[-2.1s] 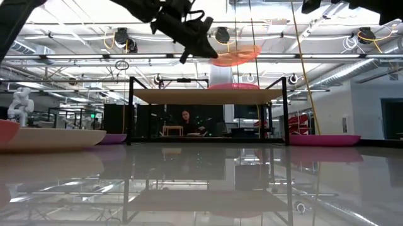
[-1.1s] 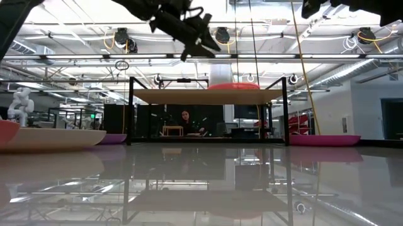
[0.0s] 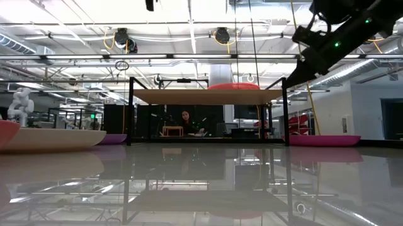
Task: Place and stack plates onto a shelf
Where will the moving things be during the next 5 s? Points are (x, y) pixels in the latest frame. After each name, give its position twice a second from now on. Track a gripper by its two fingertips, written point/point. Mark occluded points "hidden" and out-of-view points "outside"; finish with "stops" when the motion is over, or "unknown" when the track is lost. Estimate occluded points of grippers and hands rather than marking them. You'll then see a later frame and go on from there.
magenta plate: (323, 140) (323, 140) (323, 140) (322, 140) (320, 136) (315, 116) (286, 73) (236, 55) (186, 37) (175, 59) (180, 68)
robot's left gripper: outside outside (156, 1)/outside (156, 1)/outside (156, 2)/outside (159, 10)/outside (158, 5)/outside (150, 8)/outside (131, 20)/(133, 12) stops
robot's right gripper: (283, 83)/(285, 83) (283, 79)/(284, 78) (316, 122)/(316, 119) (322, 137)/(323, 133) (323, 138)/(323, 137) (310, 113)/(311, 113) (284, 59)/(285, 59) (237, 22)/(237, 22) (194, 31)/(194, 31) (181, 61)/(181, 61) (187, 68)/(187, 68)

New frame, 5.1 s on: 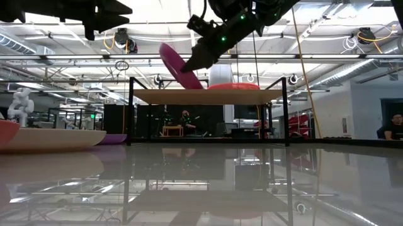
translucent orange plate: (234, 87) (236, 87) (239, 87) (249, 86) (253, 86) (258, 86) stops
translucent pink plate: (234, 88) (236, 88) (239, 88) (249, 87) (253, 87) (258, 87) stops
magenta plate: (181, 69) (184, 72) (185, 75) (191, 82) (194, 84) (192, 82) (184, 78) (180, 78) (180, 81) stops
robot's right gripper: (188, 68)/(188, 68) (192, 74)/(192, 74) (192, 75)/(192, 74) (191, 74)/(192, 73) (194, 81)/(195, 80) (194, 80)/(194, 80) (186, 70)/(186, 70) (181, 80)/(181, 80) (177, 77)/(178, 75) (196, 45)/(198, 43) (269, 37)/(270, 36)

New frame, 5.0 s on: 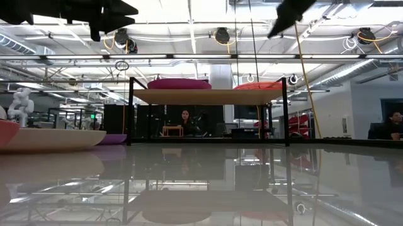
translucent orange plate: (260, 86) (259, 86) (255, 86) (251, 86) stops
translucent pink plate: (260, 87) (259, 87) (255, 87) (251, 87) stops
robot's left gripper: (136, 20)/(138, 11) (137, 21)/(140, 12) (137, 21)/(140, 12) (137, 21)/(140, 12) (137, 21)/(140, 12) (137, 21)/(140, 12) (137, 26)/(140, 18) (130, 65)/(136, 61) (92, 110)/(96, 113) (88, 125)/(91, 130) (93, 130)/(98, 136)
robot's right gripper: (269, 37)/(270, 36) (295, 82)/(295, 82) (279, 88)/(279, 88) (276, 85)/(276, 85) (278, 87)/(278, 87) (275, 92)/(275, 92) (286, 88)/(286, 88) (285, 53)/(285, 53) (284, 45)/(284, 46) (282, 40)/(282, 41) (282, 39)/(282, 40)

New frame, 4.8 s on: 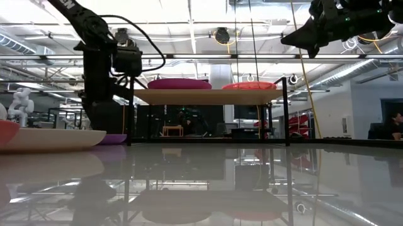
purple plate: (96, 139) (96, 139) (96, 139) (87, 130) (98, 92) (151, 48) (184, 54) (181, 72) (180, 80) stops
robot's left gripper: (94, 130)/(98, 136) (83, 128)/(86, 133) (80, 132)/(86, 138) (80, 142)/(82, 143) (99, 98)/(100, 98) (157, 19)/(158, 19) (178, 58)/(178, 58) (171, 60)/(170, 63) (150, 50)/(150, 52) (136, 17)/(137, 15) (130, 25)/(132, 19)
robot's right gripper: (282, 39)/(282, 40) (283, 41)/(282, 42) (283, 41)/(283, 42) (283, 41)/(283, 42) (283, 41)/(283, 42) (282, 38)/(282, 38) (282, 37)/(282, 38) (282, 38)/(282, 39) (282, 38)/(282, 39) (281, 32)/(281, 33) (273, 26)/(272, 27)

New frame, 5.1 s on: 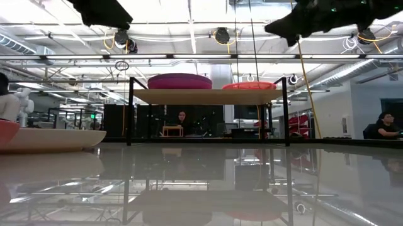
beige plate: (43, 139) (43, 139) (43, 139) (43, 139) (43, 139) (43, 139) (43, 139) (55, 122) (80, 125) (108, 135) (132, 134)
robot's left gripper: (131, 28)/(133, 21) (130, 32)/(132, 25) (130, 34)/(133, 29) (129, 42)/(132, 37) (123, 51)/(126, 45) (93, 81)/(100, 75) (38, 122)/(49, 126) (35, 142)/(45, 148) (109, 136)/(117, 134) (128, 89)/(134, 82) (132, 44)/(136, 33)
robot's right gripper: (267, 26)/(267, 27) (242, 23)/(242, 24) (223, 23)/(223, 24) (215, 27)/(213, 29) (209, 21)/(206, 24) (176, 47)/(174, 47) (172, 50)/(170, 50) (173, 51)/(171, 51) (175, 55)/(173, 55) (198, 86)/(192, 84) (186, 129)/(181, 124)

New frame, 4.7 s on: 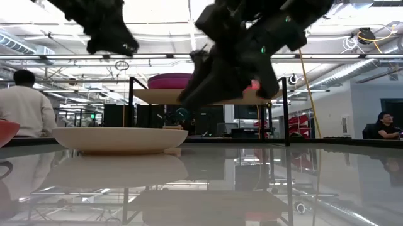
beige plate: (120, 139) (140, 131) (160, 117) (178, 86) (190, 62) (182, 70) (180, 77) stops
coral red plate: (4, 133) (4, 133) (4, 133) (4, 133) (4, 133) (4, 133) (4, 133) (4, 133) (14, 128) (26, 121) (39, 115)
robot's left gripper: (134, 59)/(138, 50) (132, 43)/(135, 32) (133, 41)/(136, 31) (141, 26)/(143, 14) (140, 27)/(142, 16) (141, 31)/(144, 20) (130, 49)/(132, 38) (99, 93)/(93, 83) (65, 113)/(46, 97) (14, 161)/outside (32, 142)/(30, 141)
robot's right gripper: (188, 94)/(183, 91) (185, 134)/(181, 128) (179, 101)/(179, 101) (188, 41)/(188, 41) (192, 56)/(192, 56) (191, 55)/(192, 53) (187, 48)/(188, 45) (227, 4)/(224, 7) outside stops

